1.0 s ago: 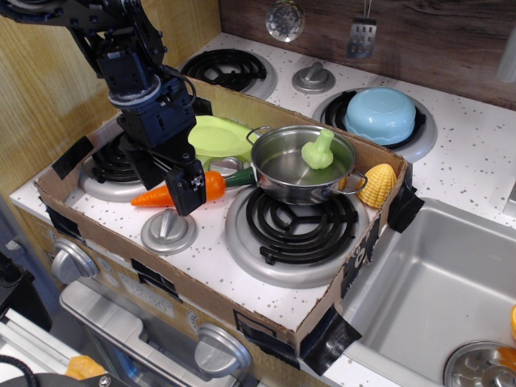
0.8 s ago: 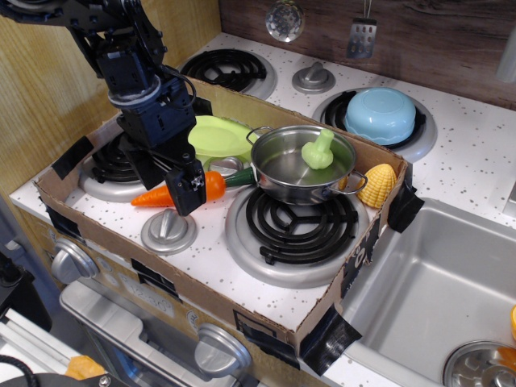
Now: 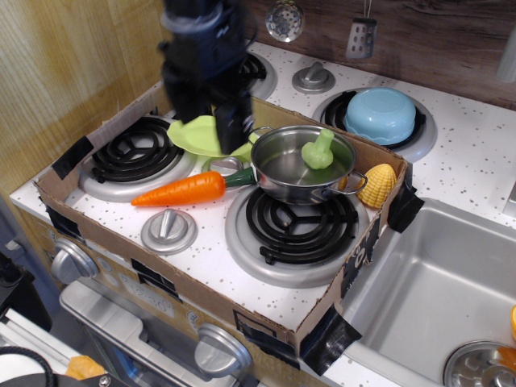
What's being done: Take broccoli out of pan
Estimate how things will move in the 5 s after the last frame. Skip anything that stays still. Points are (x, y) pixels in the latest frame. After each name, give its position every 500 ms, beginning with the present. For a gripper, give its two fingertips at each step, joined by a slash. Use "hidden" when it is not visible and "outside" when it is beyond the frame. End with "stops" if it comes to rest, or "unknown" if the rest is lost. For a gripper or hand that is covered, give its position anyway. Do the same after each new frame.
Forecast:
green toy broccoli: (318, 152) (318, 152) (318, 152) (317, 153) (314, 154) (310, 152) (314, 148) (261, 178) (231, 223) (220, 224) (209, 225)
black robot gripper: (186, 121)/(230, 152) (261, 102)/(302, 133) (279, 121)/(319, 150) (291, 132)/(331, 157) (297, 142)/(334, 163) (295, 148)/(325, 163) (303, 140)/(318, 149) (250, 173)/(268, 182) (216, 219)/(235, 228) (204, 224)/(236, 240) (191, 229)/(237, 252)

